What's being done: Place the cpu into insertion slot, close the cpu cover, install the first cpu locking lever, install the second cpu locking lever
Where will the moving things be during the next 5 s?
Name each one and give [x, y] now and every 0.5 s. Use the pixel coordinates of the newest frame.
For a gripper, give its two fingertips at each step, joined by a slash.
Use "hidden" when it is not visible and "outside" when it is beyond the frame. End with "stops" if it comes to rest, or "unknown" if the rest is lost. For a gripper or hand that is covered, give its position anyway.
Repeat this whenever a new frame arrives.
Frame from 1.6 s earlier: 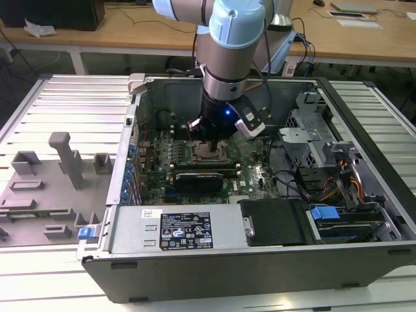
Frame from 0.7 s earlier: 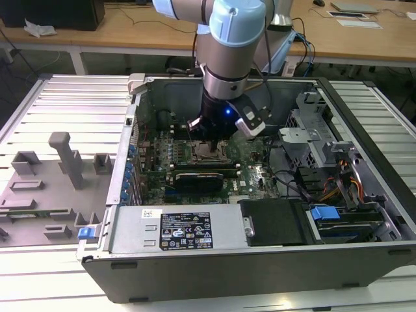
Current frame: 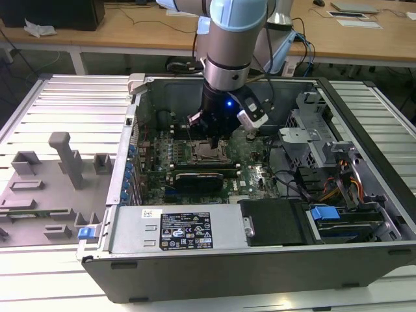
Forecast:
gripper: [214, 145]/[213, 145] [214, 145]/[213, 145] [211, 143]/[211, 143] [210, 143]/[210, 143] [211, 140]/[210, 140] [211, 140]/[210, 140] [211, 140]/[210, 140] [211, 140]/[210, 140] [210, 139]/[209, 140] [204, 139]/[204, 139] [190, 139]/[190, 139]

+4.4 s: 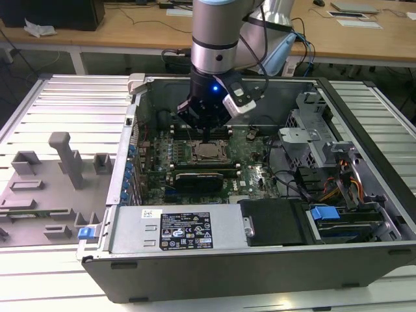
gripper: [205, 139]/[205, 139] [192, 139]/[191, 139] [187, 139]/[187, 139] [185, 138]/[185, 138] [184, 136]/[184, 136] [182, 134]/[182, 134] [180, 131]/[179, 131] [178, 127]/[178, 127] [180, 126]/[179, 126] [186, 126]/[186, 126] [194, 126]/[194, 126]

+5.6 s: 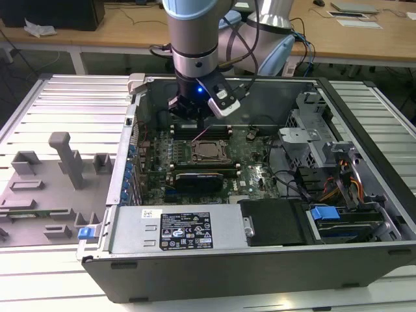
gripper: [201, 127]/[200, 127] [206, 127]/[206, 127] [210, 127]/[209, 127] [210, 128]/[210, 128] [210, 130]/[210, 130] [210, 128]/[210, 128] [211, 129]/[211, 129] stops

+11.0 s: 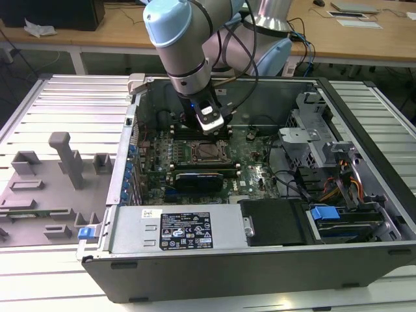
gripper: [214, 140]/[214, 140] [214, 140]/[214, 140] [214, 140]/[214, 140] [214, 140]/[214, 140] [214, 139]/[214, 139] [214, 139]/[214, 139] [214, 138]/[214, 138] [215, 136]/[214, 136] [215, 134]/[215, 134] [215, 132]/[215, 132] [215, 129]/[215, 129]

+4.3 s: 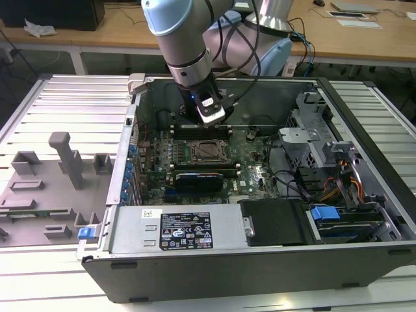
gripper: [215, 133]/[215, 133] [215, 130]/[215, 131] [216, 127]/[215, 127] [216, 125]/[216, 125] [212, 126]/[212, 126] [204, 128]/[204, 128] [201, 129]/[201, 129] [200, 131]/[200, 131] [202, 132]/[202, 131] [205, 132]/[205, 132] [205, 134]/[204, 134]

